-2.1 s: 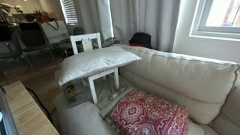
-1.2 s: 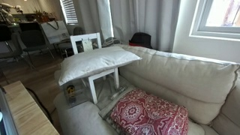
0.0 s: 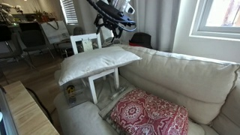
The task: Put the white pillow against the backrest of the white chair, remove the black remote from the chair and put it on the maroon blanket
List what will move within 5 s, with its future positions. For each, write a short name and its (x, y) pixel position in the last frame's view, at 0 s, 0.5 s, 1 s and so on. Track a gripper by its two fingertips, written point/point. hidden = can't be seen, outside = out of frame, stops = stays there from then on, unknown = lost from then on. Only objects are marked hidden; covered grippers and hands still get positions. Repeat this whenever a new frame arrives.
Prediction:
white pillow: (96, 63) (96, 63) (96, 63) (96, 63) (96, 63) (95, 63) (95, 62) (93, 60) (91, 57) (89, 52) (88, 52)
gripper: (111, 42)/(98, 34) (112, 42)/(99, 34) (113, 50)/(101, 41) (114, 61)/(104, 52) (113, 69)/(104, 59) (111, 70)/(105, 63) (108, 65)/(107, 64) (106, 59)/(105, 59) (101, 47)/(101, 47) (98, 43)/(98, 42) (98, 43)/(98, 42)

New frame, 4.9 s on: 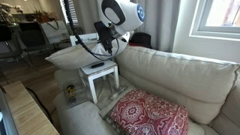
white pillow: (89, 53) (86, 50) (83, 46) (80, 44) (80, 44) (81, 45) stops
gripper: (98, 43)/(98, 42) (95, 38)/(95, 37) (89, 28)/(88, 28) (84, 25)/(83, 24) (84, 25)/(83, 24) (85, 27)/(84, 26) (90, 27)/(90, 27) (90, 28)/(89, 28) (88, 27)/(88, 27) (89, 27)/(88, 27) (92, 26)/(86, 24)

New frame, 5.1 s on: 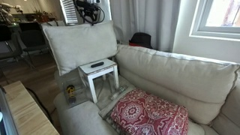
gripper: (93, 25)/(85, 23) (94, 24)/(84, 21) (94, 19)/(84, 16) (95, 18)/(85, 14) (94, 32)/(84, 25) (94, 31)/(84, 24) (96, 40)/(87, 33) (100, 55)/(92, 48) (101, 61)/(93, 55) (100, 64)/(93, 58) (102, 66)/(95, 60)

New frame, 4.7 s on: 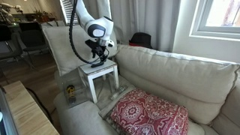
black remote: (97, 65) (97, 65) (97, 65) (97, 65) (97, 65) (98, 65) (99, 64) (101, 62) (101, 62) (107, 65) (122, 79)
gripper: (101, 64)/(94, 59) (102, 66)/(95, 61) (102, 66)/(96, 61) (100, 66)/(96, 62) (100, 67)/(96, 63) (99, 67)/(97, 64) (100, 67)/(98, 64) (102, 64)/(100, 61) (102, 64)/(100, 61) (106, 66)/(104, 64) (125, 81)/(122, 78)

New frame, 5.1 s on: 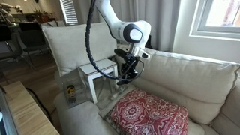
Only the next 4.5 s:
black remote: (125, 81) (126, 81) (128, 83) (131, 89) (135, 96) (134, 99) (132, 100) stops
gripper: (126, 83)/(123, 80) (127, 84)/(124, 81) (129, 84)/(125, 81) (134, 94)/(130, 91) (136, 99)/(131, 96) (140, 100)/(131, 94) (145, 90)/(133, 85) (147, 80)/(134, 76) (136, 73)/(123, 67) (124, 68)/(111, 61)

